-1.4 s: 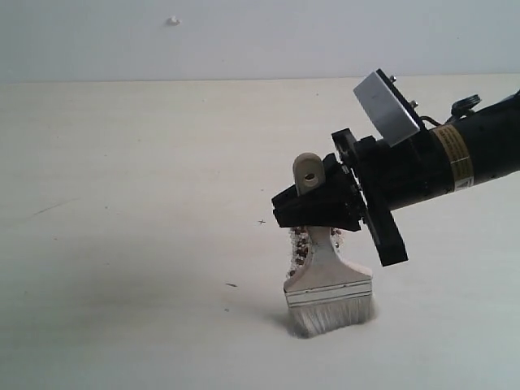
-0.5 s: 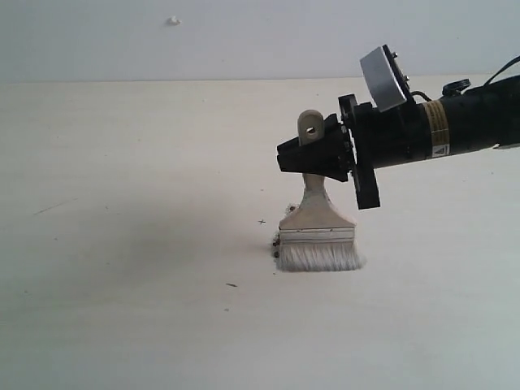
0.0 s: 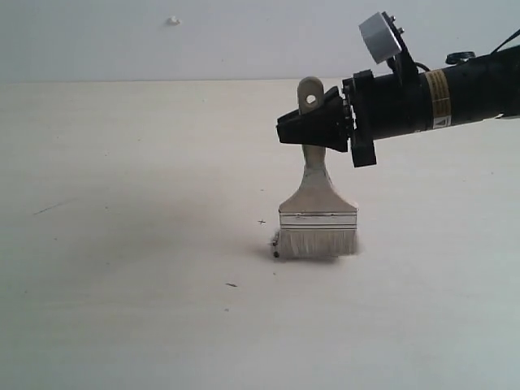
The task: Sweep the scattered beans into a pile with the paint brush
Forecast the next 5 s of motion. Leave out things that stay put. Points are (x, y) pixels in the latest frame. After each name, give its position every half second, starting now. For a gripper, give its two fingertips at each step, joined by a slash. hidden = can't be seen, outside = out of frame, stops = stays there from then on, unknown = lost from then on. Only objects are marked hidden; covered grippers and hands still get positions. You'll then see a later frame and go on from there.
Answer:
wooden paint brush: (316, 188) (314, 189) (312, 190) (310, 191) (353, 143) (403, 153) (412, 177) (403, 189) (400, 185) (358, 148) (317, 114)
robot's right gripper: (273, 133)/(274, 128) (273, 104)/(275, 102) (282, 132)/(285, 131) (291, 118)/(295, 117) (339, 52)/(344, 52) (433, 95)/(440, 96) (438, 96)/(445, 98) (425, 120)/(432, 122) (423, 118)/(430, 121) (378, 64)/(385, 64) (269, 92)/(273, 88)

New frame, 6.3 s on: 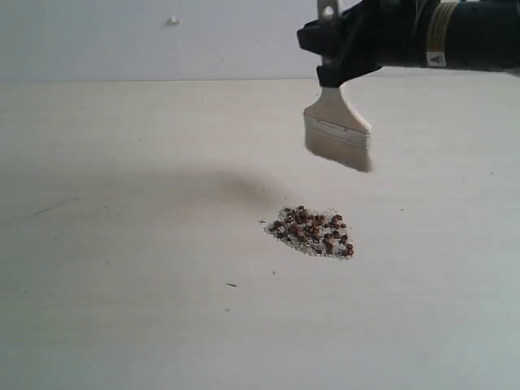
wooden paint brush: (336, 101) (412, 93) (458, 121) (496, 158) (518, 183) (518, 180) hidden (499, 137) (412, 171) (392, 187) (385, 189)
robot's right gripper: (301, 31)/(306, 27) (400, 7)/(406, 7) (485, 24)/(493, 24) outside outside outside outside (469, 130)/(477, 127) (421, 97)/(429, 97) (417, 121)/(424, 124) (411, 116)/(418, 118)

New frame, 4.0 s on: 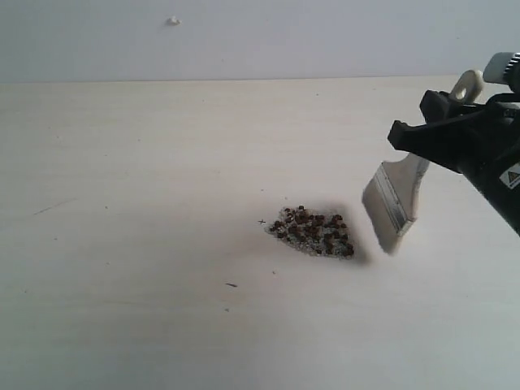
wooden paint brush: (412, 171) (392, 187) (385, 189) (390, 176) (373, 166) (359, 159) (360, 151) (365, 157) (379, 163) (401, 159) (409, 204)
robot's right gripper: (421, 97)/(429, 97) (417, 121)/(424, 124) (411, 116)/(418, 118) (411, 106)/(419, 108) (379, 90)/(387, 91) (363, 91)/(371, 92) (363, 91)/(371, 92) (378, 83)/(386, 83) (356, 104)/(363, 105) (417, 85)/(426, 87) (457, 120)/(465, 122)

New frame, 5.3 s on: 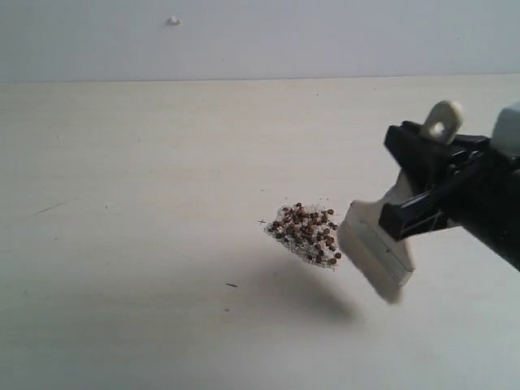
wooden paint brush: (396, 214) (387, 252) (376, 296) (368, 321) (370, 299) (370, 299) (370, 299) (372, 295) (402, 238) (470, 158) (423, 172)
robot's right gripper: (380, 136)/(388, 133) (354, 172)/(361, 165) (300, 229)/(305, 218) (290, 281)/(292, 268) (298, 253)/(302, 242) (299, 252)/(302, 241) (299, 252)/(302, 241) (299, 252)/(302, 241) (314, 223)/(317, 210) (420, 119)/(426, 109) (354, 130)/(359, 119)

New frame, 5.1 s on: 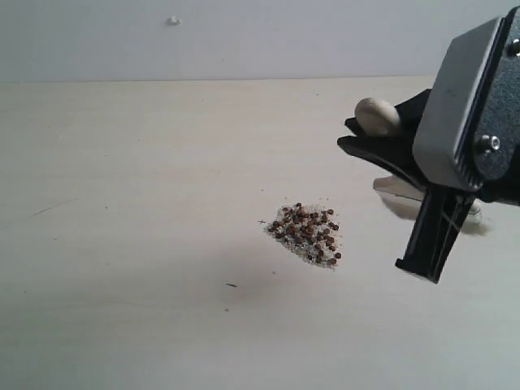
wooden paint brush: (414, 176) (380, 224) (346, 272) (396, 227) (420, 212) (412, 222) (399, 235) (400, 213) (433, 171) hidden hidden
robot's right gripper: (336, 143)/(340, 131) (261, 152)/(266, 137) (270, 267)/(271, 250) (315, 200)/(318, 187) (358, 195)/(361, 184) (358, 195)/(362, 184) (352, 183)/(357, 173) (335, 144)/(343, 139) outside outside outside

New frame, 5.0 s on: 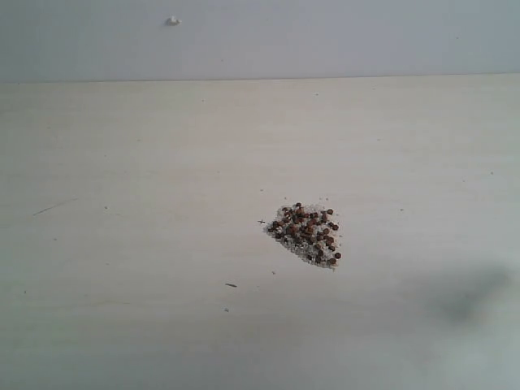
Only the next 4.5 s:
wooden paint brush: hidden hidden hidden hidden (514, 247) (501, 232) (489, 228) (485, 210) (435, 193) (396, 210)
robot's right gripper: outside outside outside outside outside outside outside outside (480, 115)/(490, 119) (423, 146)/(432, 150)

